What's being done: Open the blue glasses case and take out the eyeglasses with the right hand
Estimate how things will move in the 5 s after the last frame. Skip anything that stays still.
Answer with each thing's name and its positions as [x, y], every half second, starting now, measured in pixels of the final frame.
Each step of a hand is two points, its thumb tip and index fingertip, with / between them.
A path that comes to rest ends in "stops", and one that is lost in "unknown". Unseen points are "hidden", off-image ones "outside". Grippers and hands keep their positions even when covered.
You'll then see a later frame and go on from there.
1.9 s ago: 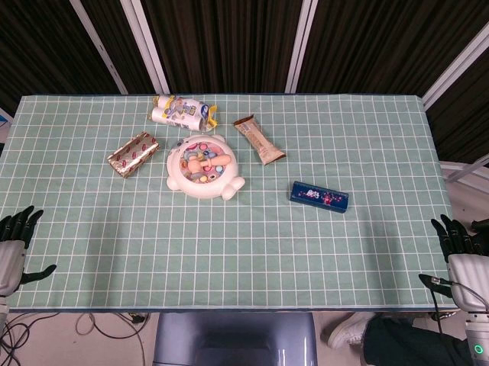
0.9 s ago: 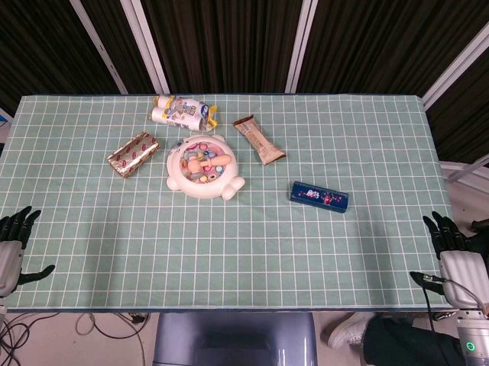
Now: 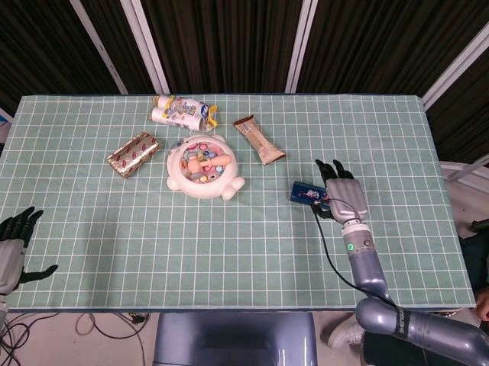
blue glasses case: [319, 197] [319, 197] [319, 197] [319, 197] [319, 197] [319, 197] [320, 197] [325, 200] [338, 205] [348, 208] [349, 207]
right robot hand: [312, 206]/[316, 160] [293, 197]/[300, 159] [293, 194]/[296, 166] [293, 192]/[293, 172] [294, 193]/[292, 175] [295, 194]/[293, 178] [296, 195]/[295, 180] [300, 197]/[298, 182] [313, 200]/[312, 184] [322, 202]/[322, 187] [328, 198]/[325, 178]

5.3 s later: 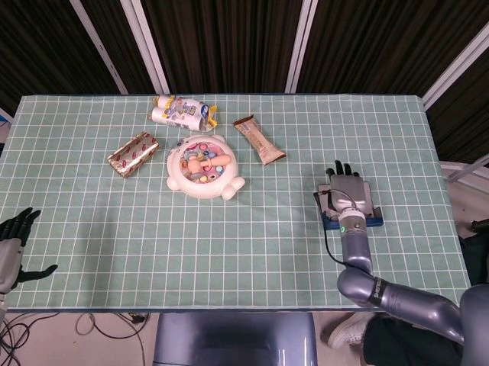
blue glasses case: [348, 207] [348, 207] [348, 207] [348, 207] [345, 210] [342, 220] [347, 228] [348, 230] [348, 230] [348, 230] [344, 230]
wire-frame eyeglasses: [352, 219] [352, 219] [352, 219] [352, 219] [350, 222] [353, 230] [359, 233] stops
right robot hand: [330, 194]/[327, 172] [341, 209]/[336, 186] [353, 227]/[347, 203] [351, 234]/[344, 214] [345, 243]/[337, 224] [351, 257]/[343, 238] [369, 260]/[366, 240] [381, 249]/[380, 224] [401, 242]/[402, 218] [397, 240]/[398, 219] [382, 238]/[381, 218]

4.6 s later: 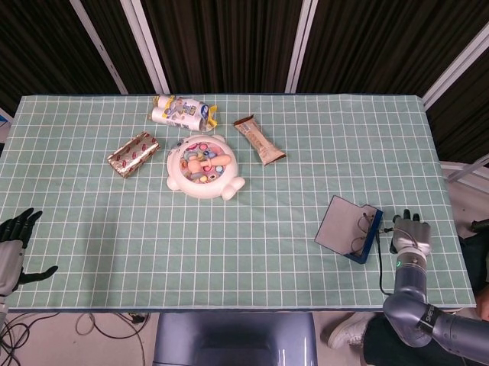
blue glasses case: [348, 230] [342, 230] [329, 238] [318, 254] [314, 267] [313, 275] stops
wire-frame eyeglasses: [361, 234] [357, 232] [342, 234] [324, 243] [315, 253] [311, 259] stops
right robot hand: [393, 240]/[394, 220] [377, 237]/[377, 217] [355, 237]/[352, 216] [331, 244]/[325, 224] [314, 256]/[306, 236] [304, 263]/[295, 243] [308, 259]/[302, 237] [311, 257]/[309, 238] [312, 257]/[310, 240] stops

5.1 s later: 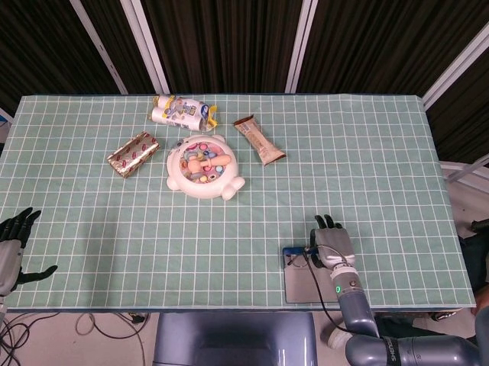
blue glasses case: [314, 274] [311, 258] [306, 242] [302, 232] stops
wire-frame eyeglasses: [313, 259] [310, 244] [306, 230] [302, 222] [303, 240] [306, 251] stops
right robot hand: [313, 254]/[312, 241] [313, 238]/[312, 226] [307, 226]/[308, 213] [303, 219]/[304, 205] [302, 219]/[304, 205] [303, 223]/[305, 194] [306, 236]/[309, 210] [308, 246]/[310, 233] [308, 250]/[310, 242] stops

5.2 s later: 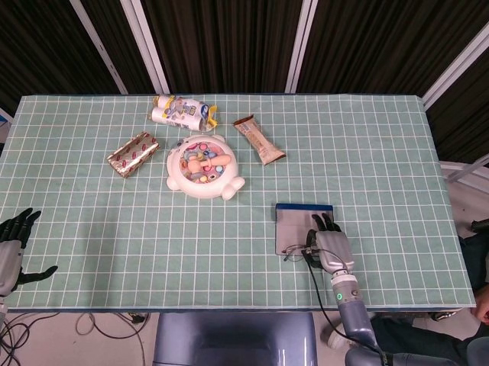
wire-frame eyeglasses: [308, 251] [310, 251] [312, 251] [311, 251] [308, 249] [306, 246] [289, 247] [267, 251] [249, 252] stops
right robot hand: [306, 252]/[308, 245] [308, 253]/[310, 246] [309, 253]/[311, 248] [309, 253]/[310, 248] [307, 252]/[308, 246] [306, 250]/[306, 244] [289, 249]/[290, 243] [267, 253]/[267, 247] [249, 254]/[249, 248] [248, 255]/[248, 241] [253, 257]/[251, 227]

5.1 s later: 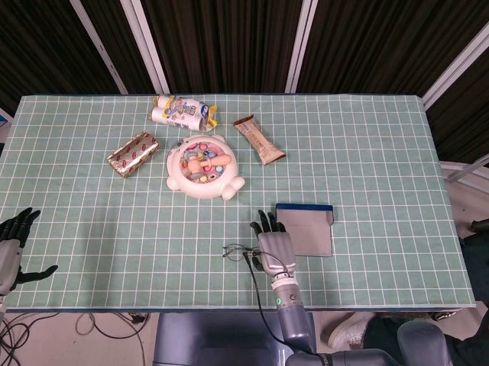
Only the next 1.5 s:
right robot hand: [254, 257]/[251, 224] [301, 248]/[303, 204] [364, 255]/[373, 202] [394, 266]/[406, 211]

